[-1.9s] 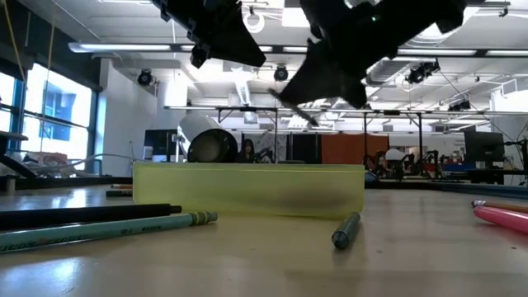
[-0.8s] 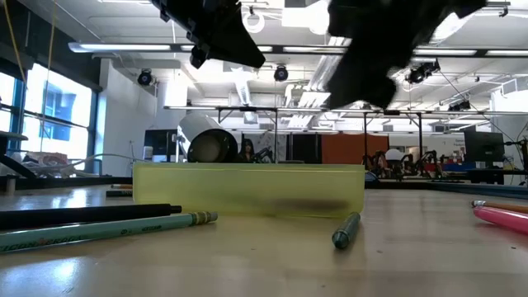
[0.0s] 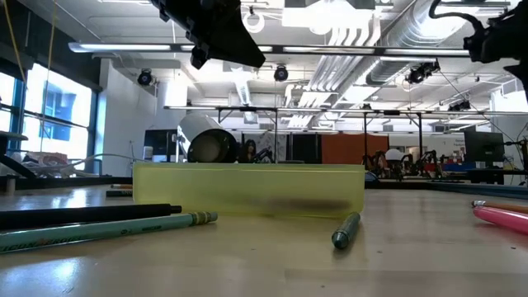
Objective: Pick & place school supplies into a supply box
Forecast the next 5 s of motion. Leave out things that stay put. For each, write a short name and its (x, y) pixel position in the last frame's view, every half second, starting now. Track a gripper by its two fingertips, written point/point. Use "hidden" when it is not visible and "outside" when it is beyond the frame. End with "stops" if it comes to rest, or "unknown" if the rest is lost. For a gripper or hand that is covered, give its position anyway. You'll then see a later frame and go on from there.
black pen: hidden (513, 201) (513, 200) (375, 106) (284, 174) (262, 196) stops
orange pencil: (512, 209) (512, 209) (512, 209) (512, 209) (512, 209) (512, 209) (512, 209) (511, 209) (507, 208) (486, 199) (412, 147)
robot's right gripper: outside outside outside (379, 87)/(379, 90) (293, 158)/(294, 160) (366, 147)/(364, 150) outside outside (506, 211)/(508, 211) (477, 210)/(477, 210) (368, 110)/(368, 110)

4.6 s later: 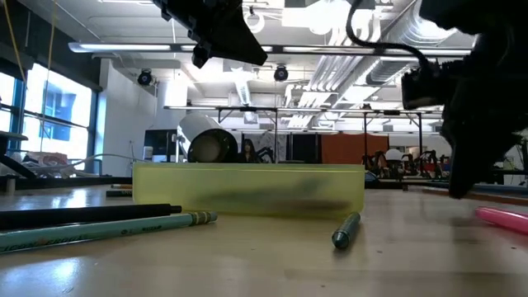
orange pencil: (480, 197) (387, 129) (284, 132) (268, 170) (272, 202) stops
robot's left gripper: (264, 63)/(267, 59) (265, 60)/(267, 55) (211, 82)/(211, 82) (165, 93)/(167, 93) (122, 89)/(124, 89) (111, 124)/(113, 123) (105, 148)/(107, 147) (110, 151)/(114, 149) (116, 166)/(118, 161) (125, 160)/(127, 157) (123, 185)/(126, 184)
robot's right gripper: (455, 197)/(455, 197) (341, 111)/(341, 111) (243, 117)/(243, 117) (220, 147)/(220, 147) (258, 104)/(259, 105) (300, 101)/(299, 101) (308, 108)/(306, 110) (299, 99)/(298, 102) stops

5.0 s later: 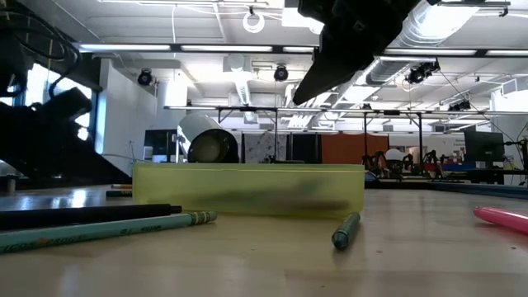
black crayon: (129, 194) (129, 194) hidden hidden hidden hidden hidden (190, 85) (222, 122) (253, 159) (279, 189)
robot's left gripper: (123, 181)/(126, 181) (152, 203)/(158, 205) (135, 211)/(140, 215) (133, 211)/(136, 212) (147, 213)/(149, 213) (148, 212)/(149, 213) (145, 172)/(146, 171) (194, 88)/(193, 83) (267, 152)/(269, 148) (277, 174)/(280, 170) (280, 170)/(282, 167)
robot's right gripper: (296, 99)/(295, 101) (296, 99)/(294, 101) (298, 101)/(296, 102) (298, 100)/(295, 102) (297, 100)/(295, 102) (297, 100)/(295, 102) (297, 100)/(295, 101) (299, 101)/(296, 102) (442, 146)/(431, 150) outside outside

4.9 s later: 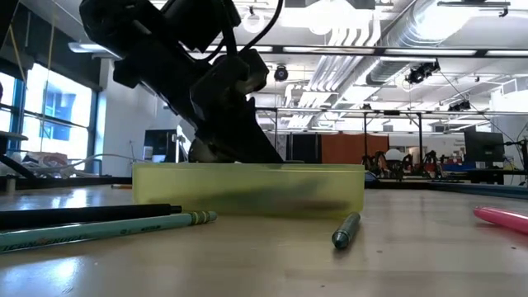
translucent yellow supply box: (248, 190) (248, 190) (248, 190) (248, 190) (252, 190) (266, 190) stops
dark crayon: (304, 205) (304, 205) (304, 205) (304, 205) (307, 204) (322, 204) stops
black pen: (260, 196) (260, 196) (260, 196) (260, 196) (263, 196) (277, 196) stops
orange pencil: (272, 202) (272, 202) (272, 202) (272, 202) (276, 202) (290, 202) stops
black crayon: (279, 188) (279, 194) (279, 196) (279, 196) (282, 196) (296, 196) stops
gray pencil: hidden hidden hidden (304, 90) (272, 92) (284, 157) (285, 199) stops
robot's left gripper: (279, 171)/(281, 168) (283, 165)/(286, 162) (302, 134)/(305, 128) (236, 66)/(237, 66) (195, 33)/(197, 33) (188, 40)/(190, 40) stops
robot's right gripper: outside outside outside (382, 110)/(382, 110) (247, 82)/(247, 82) (258, 133)/(259, 133) (268, 96)/(267, 100) outside/(489, 137) outside outside outside

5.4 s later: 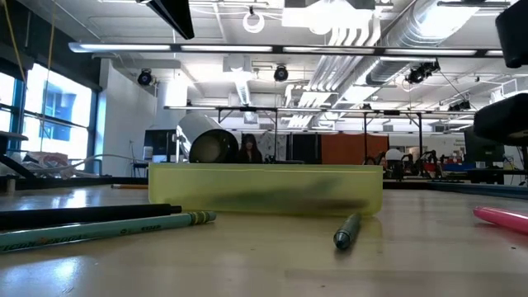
short yellow pencil: hidden (337, 138) (285, 186) (268, 203) stops
pink pen: (508, 219) (465, 221) stops
dark blue crayon: hidden hidden hidden hidden hidden hidden hidden hidden hidden (53, 206) (96, 205)
robot's left gripper: (190, 40)/(193, 39) (190, 40)/(194, 39) (190, 40)/(194, 39) (150, 63)/(153, 61) (19, 39)/(2, 30) outside outside outside outside (73, 210)/(69, 210) (127, 153)/(126, 153)
robot's right gripper: outside (326, 135)/(325, 134) (293, 162)/(289, 160) (281, 145)/(276, 140) (280, 145)/(276, 140) (279, 144)/(275, 140) (277, 142)/(275, 139) (275, 139)/(272, 136) (267, 131)/(266, 129) (266, 126)/(263, 124) (271, 121)/(266, 120)

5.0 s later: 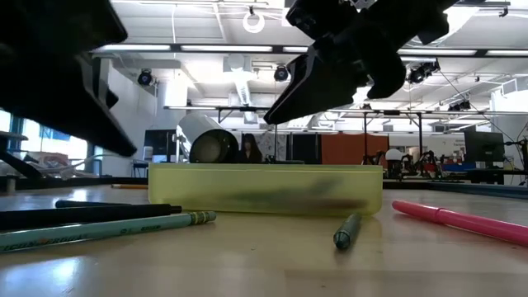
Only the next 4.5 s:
dark blue crayon: (96, 205) (99, 205) (102, 205) (105, 205) (109, 205) (111, 205) (105, 201) (128, 131) (161, 145) (194, 183)
robot's left gripper: (127, 153)/(126, 153) (104, 185)/(93, 186) (125, 229)/(106, 238) (117, 242)/(99, 248) (131, 240)/(118, 247) (129, 243)/(127, 244) (129, 223)/(126, 223) (139, 139)/(135, 135) (238, 169)/(239, 167) (282, 118)/(282, 116)
robot's right gripper: (271, 121)/(266, 120) (271, 121)/(267, 120) (270, 119)/(265, 118) (269, 119)/(265, 118) (269, 119)/(265, 117) (269, 118)/(265, 117) (269, 119)/(265, 117) (268, 118)/(264, 117) (331, 131)/(321, 132) (511, 152)/(459, 149)

